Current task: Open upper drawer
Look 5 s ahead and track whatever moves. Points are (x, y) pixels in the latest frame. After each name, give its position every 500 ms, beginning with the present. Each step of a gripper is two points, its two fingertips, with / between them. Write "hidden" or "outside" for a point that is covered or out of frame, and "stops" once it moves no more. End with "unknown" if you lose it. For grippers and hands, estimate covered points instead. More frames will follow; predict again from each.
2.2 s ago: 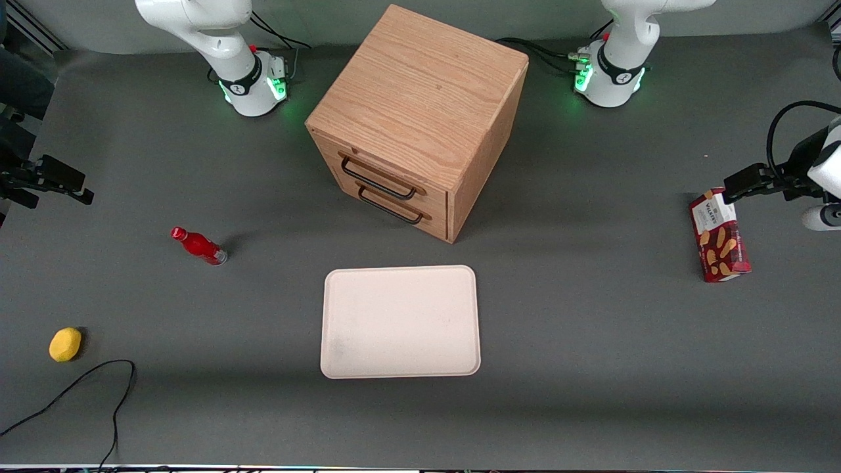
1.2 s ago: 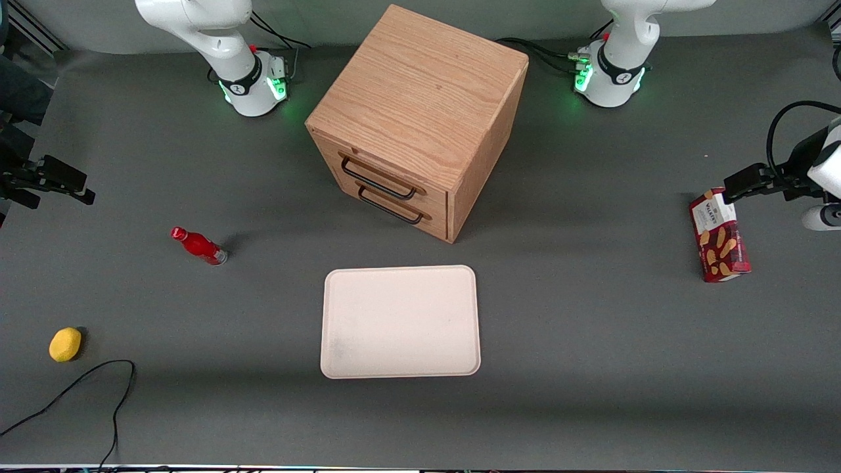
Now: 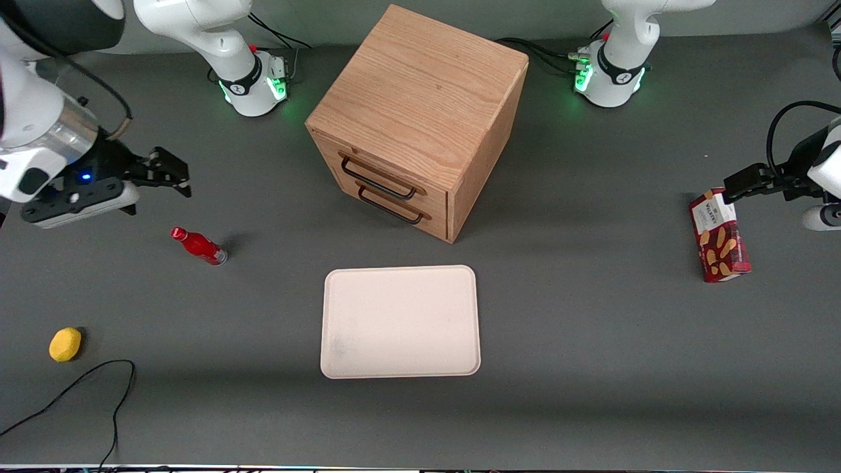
gripper: (138, 210)/(188, 194) (212, 210)/(259, 186) (266, 219)/(306, 187) (298, 228)/(335, 196) (324, 226)/(357, 193) (343, 216)/(371, 180) (344, 213)/(371, 176) (344, 207)/(371, 169) (349, 200)/(374, 161) stops

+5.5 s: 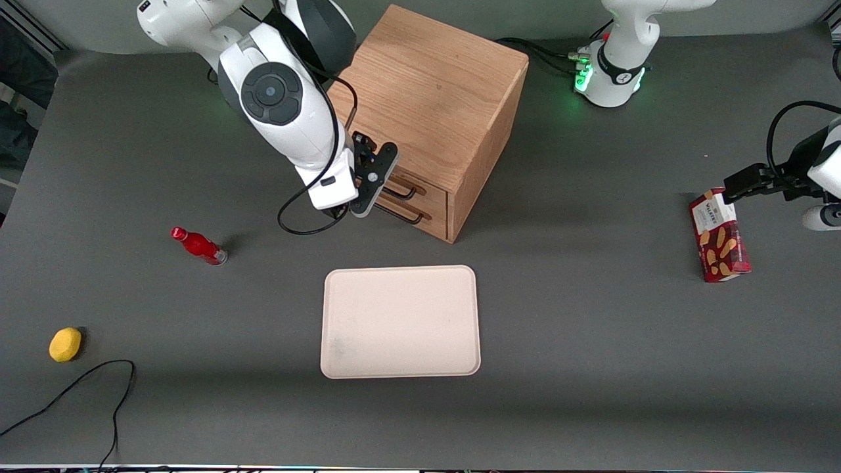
wooden upper drawer with black handle: (406, 129) (406, 129) (406, 129) (406, 129) (406, 129) (406, 129) (405, 131) (404, 134) (399, 141) (395, 150) (390, 158)
gripper: (347, 207)/(369, 168) (349, 210)/(371, 172) (351, 213)/(373, 176) (353, 218)/(374, 182) (354, 219)/(374, 182) (355, 221)/(375, 185) (357, 227)/(377, 191) (355, 230)/(375, 195) (350, 237)/(370, 201) (346, 247)/(367, 211) (338, 257)/(360, 222)

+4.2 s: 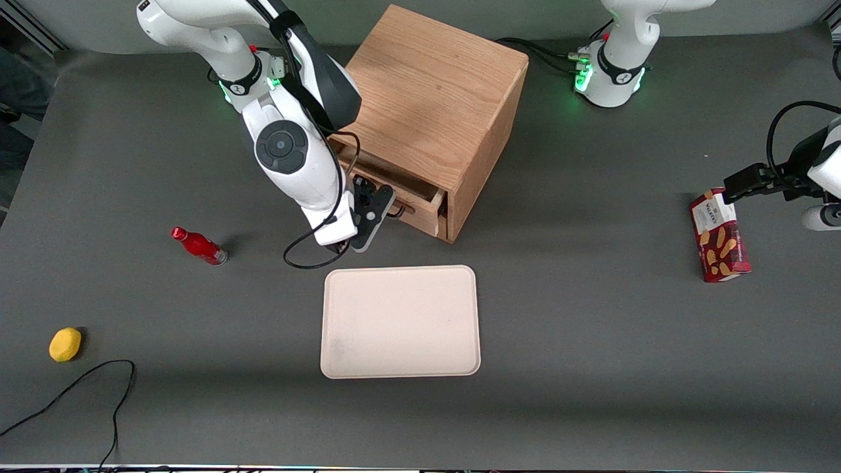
wooden upper drawer with black handle: (397, 146) (393, 153) (387, 162) (384, 168) (379, 175) (373, 185) (371, 189) (369, 192) (366, 196) (363, 200) (360, 206)
gripper: (349, 243)/(369, 207) (343, 251)/(364, 216) (335, 261)/(357, 225) (329, 268)/(351, 231) (323, 278)/(346, 241) (314, 286)/(338, 249) (311, 290)/(336, 253) (312, 292)/(336, 255) (304, 298)/(329, 262) (300, 301)/(326, 265) (294, 308)/(320, 272)

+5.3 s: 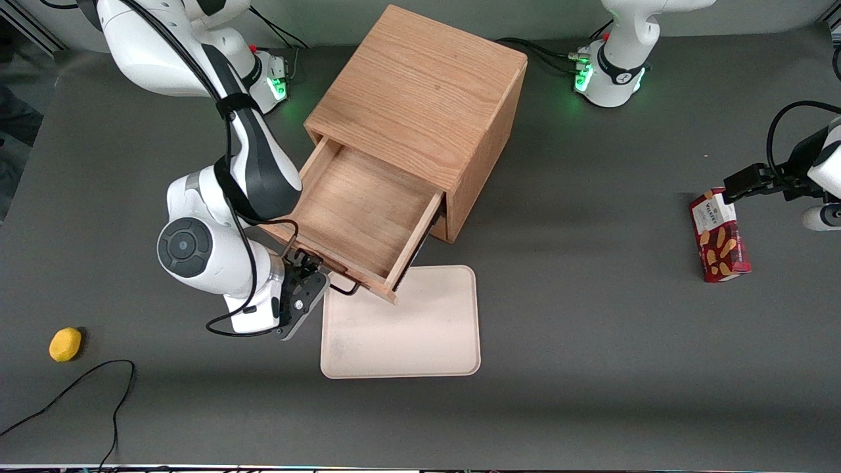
wooden upper drawer with black handle: (357, 210) (355, 213) (352, 218) (349, 222) stops
gripper: (290, 312)/(317, 276) (288, 315)/(315, 279) (280, 320)/(308, 285) (276, 323)/(306, 288) (272, 325)/(302, 291) (271, 326)/(301, 291) (267, 324)/(298, 290) (249, 329)/(283, 294) (241, 318)/(276, 283) (208, 300)/(252, 267) (177, 262)/(226, 230)

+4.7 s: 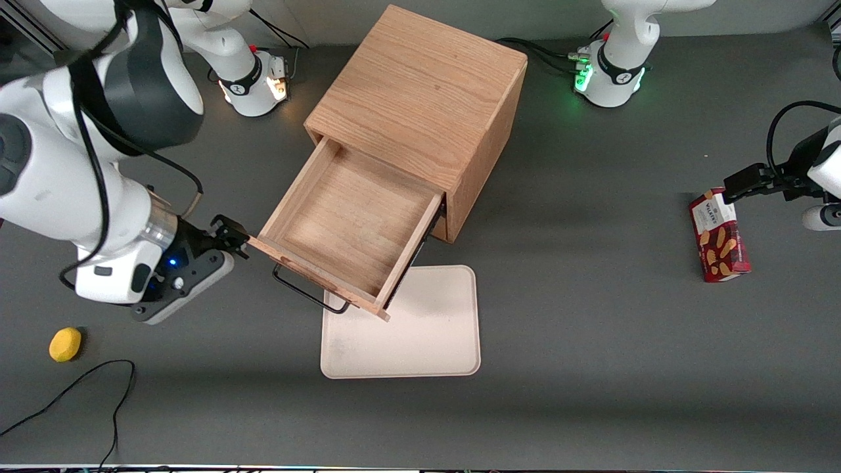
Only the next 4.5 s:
gripper: (198, 290)/(244, 257) (163, 251)/(213, 221) (77, 214)/(133, 192) (51, 195)/(105, 179) (45, 205)/(97, 193) (27, 209)/(77, 202) (42, 207)/(93, 203) stops

